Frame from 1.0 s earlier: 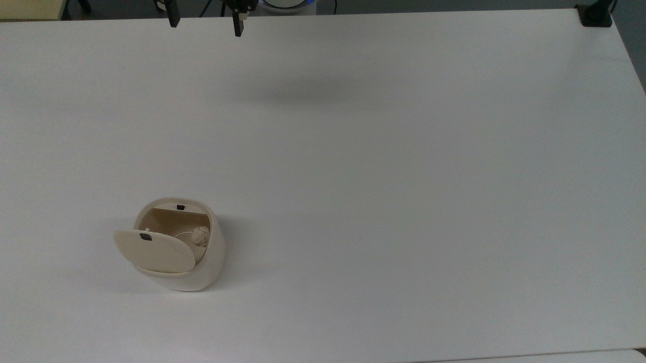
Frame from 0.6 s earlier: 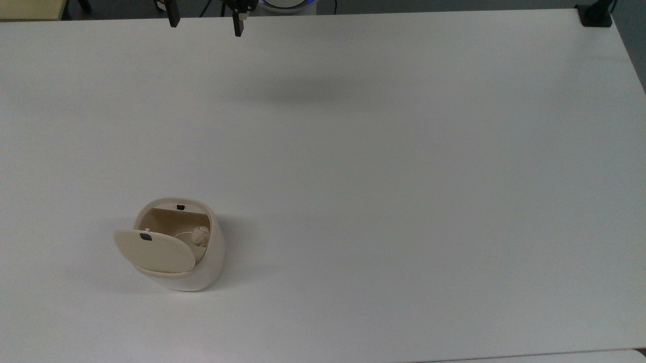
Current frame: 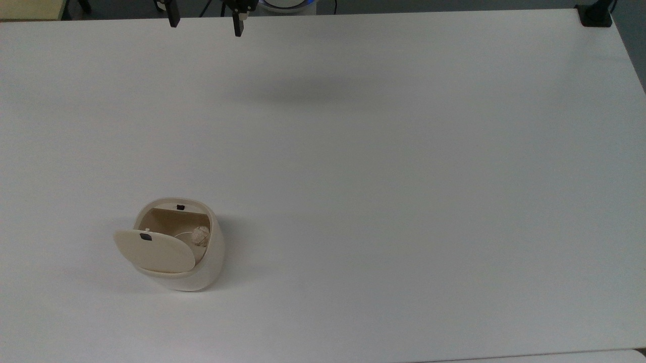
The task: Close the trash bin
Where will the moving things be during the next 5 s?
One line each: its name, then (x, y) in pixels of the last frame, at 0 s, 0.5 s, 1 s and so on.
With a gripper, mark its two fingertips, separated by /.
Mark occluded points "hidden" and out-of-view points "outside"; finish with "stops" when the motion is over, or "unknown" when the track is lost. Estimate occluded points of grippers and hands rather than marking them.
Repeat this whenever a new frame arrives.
gripper: (180, 28)/(237, 36) (180, 28)/(237, 36) (180, 39)/(236, 48) (165, 98)/(212, 107) (148, 160)/(155, 162) (126, 219)/(126, 220) (132, 236)/(132, 236) (139, 247)/(140, 248) (131, 245)/(132, 245) (148, 236)/(148, 236) (180, 229)/(180, 229)

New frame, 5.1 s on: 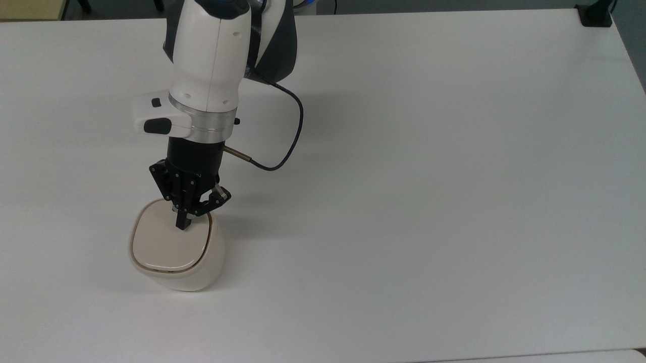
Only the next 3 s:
gripper: (182, 229)/(182, 229) (183, 229)/(184, 229) (176, 218)/(177, 218) (186, 134)/(198, 142) (200, 38)/(250, 62) (204, 19)/(258, 32) (198, 26)/(254, 36)

